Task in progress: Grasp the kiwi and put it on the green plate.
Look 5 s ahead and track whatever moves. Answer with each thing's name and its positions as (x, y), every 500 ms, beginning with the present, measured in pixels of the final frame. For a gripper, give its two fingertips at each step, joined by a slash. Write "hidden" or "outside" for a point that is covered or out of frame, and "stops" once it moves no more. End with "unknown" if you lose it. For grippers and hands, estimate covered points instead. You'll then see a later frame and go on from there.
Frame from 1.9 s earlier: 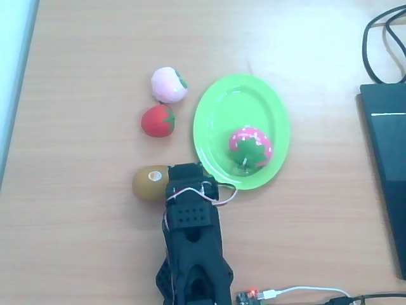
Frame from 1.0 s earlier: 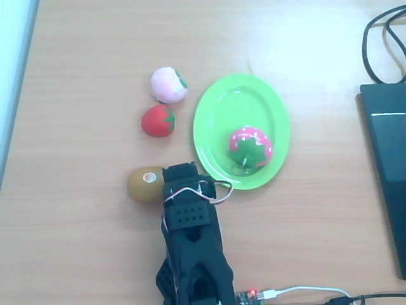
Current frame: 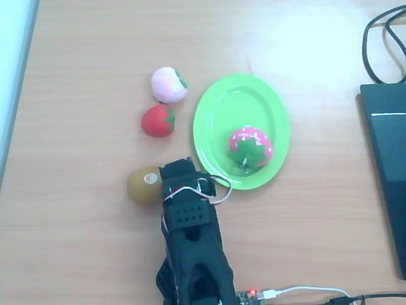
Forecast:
brown kiwi: (150, 185) (150, 183) (150, 181) (149, 179) (149, 179) (149, 180) (149, 181) (149, 180) (149, 180) (149, 180) (163, 172)
gripper: (184, 189)/(182, 184) (182, 153)/(182, 153) (180, 154)/(180, 154) (172, 155)/(172, 155) (170, 162)/(166, 157) (174, 177)/(148, 151) (178, 194)/(159, 176) (179, 198)/(144, 169) (183, 202)/(146, 171) (182, 206)/(144, 178) (179, 205)/(152, 186)

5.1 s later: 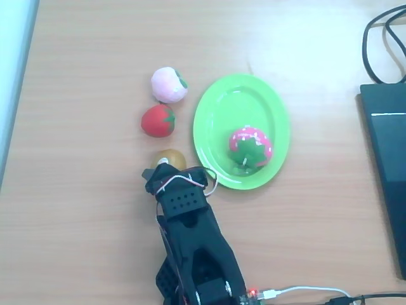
brown kiwi: (167, 170) (164, 172) (166, 168) (169, 164) (173, 139) (187, 121) (205, 106) (228, 96) (240, 94) (245, 98) (247, 96)
gripper: (179, 202)/(155, 184) (179, 201)/(148, 177) (180, 195)/(156, 176) (180, 187)/(157, 168) (182, 166)/(159, 145) (190, 137)/(171, 113) (205, 130)/(192, 104) (224, 115)/(220, 87) (236, 116)/(239, 89) (239, 117)/(244, 91) (238, 118)/(244, 94)

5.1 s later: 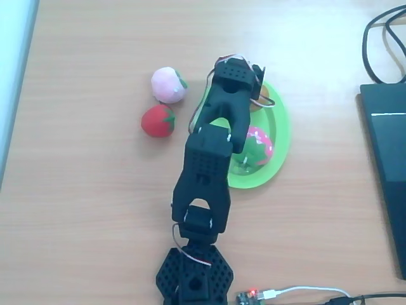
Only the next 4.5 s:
gripper: (238, 118)/(244, 94) (238, 119)/(245, 90) (231, 116)/(239, 80) (220, 103)/(226, 64) (186, 95)/(186, 72) (182, 133)/(182, 133) (188, 171)/(188, 171) (189, 186)/(189, 186) (190, 194)/(190, 194) (190, 194)/(190, 194)

